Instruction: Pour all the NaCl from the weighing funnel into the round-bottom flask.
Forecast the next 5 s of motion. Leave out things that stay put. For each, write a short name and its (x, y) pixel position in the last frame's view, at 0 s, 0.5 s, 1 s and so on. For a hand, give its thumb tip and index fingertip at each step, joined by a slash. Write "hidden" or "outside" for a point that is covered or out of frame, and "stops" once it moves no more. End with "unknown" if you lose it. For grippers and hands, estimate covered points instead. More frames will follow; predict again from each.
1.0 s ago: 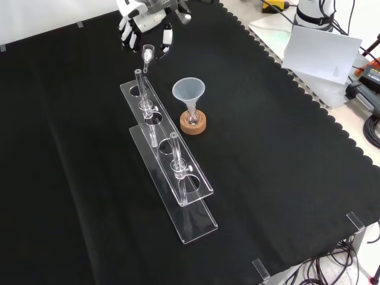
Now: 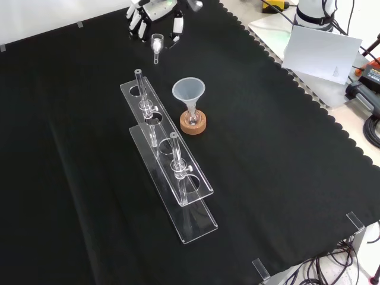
glass weighing funnel: (157, 46) (167, 49) (177, 51) (184, 54) (186, 57) (186, 59) (188, 58) (191, 56) (185, 56) (186, 59) (187, 60)
five-fingered robot hand: (170, 45)/(144, 41) (180, 47)/(154, 44) (191, 49)/(164, 46) (197, 52)/(171, 50) (199, 55)/(173, 54) (199, 57)/(173, 57) (201, 56)/(174, 56) (203, 53)/(176, 53) (198, 52)/(171, 52) (199, 55)/(172, 55) (200, 56)/(174, 56)

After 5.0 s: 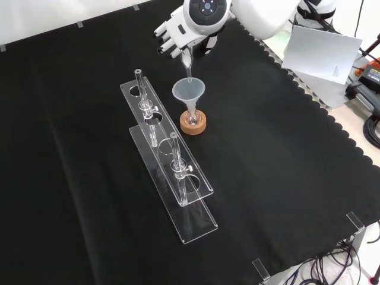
glass weighing funnel: (187, 60) (187, 61) (186, 61) (186, 62) (185, 62) (185, 62) (185, 62) (185, 60) (185, 58) (185, 55) (184, 50)
five-fingered robot hand: (200, 56)/(174, 56) (199, 56)/(174, 56) (199, 56)/(174, 57) (198, 56)/(174, 58) (198, 56)/(173, 59) (198, 56)/(173, 59) (197, 55)/(173, 60) (197, 54)/(173, 58) (198, 52)/(172, 54) (198, 50)/(171, 51) (197, 46)/(169, 46)

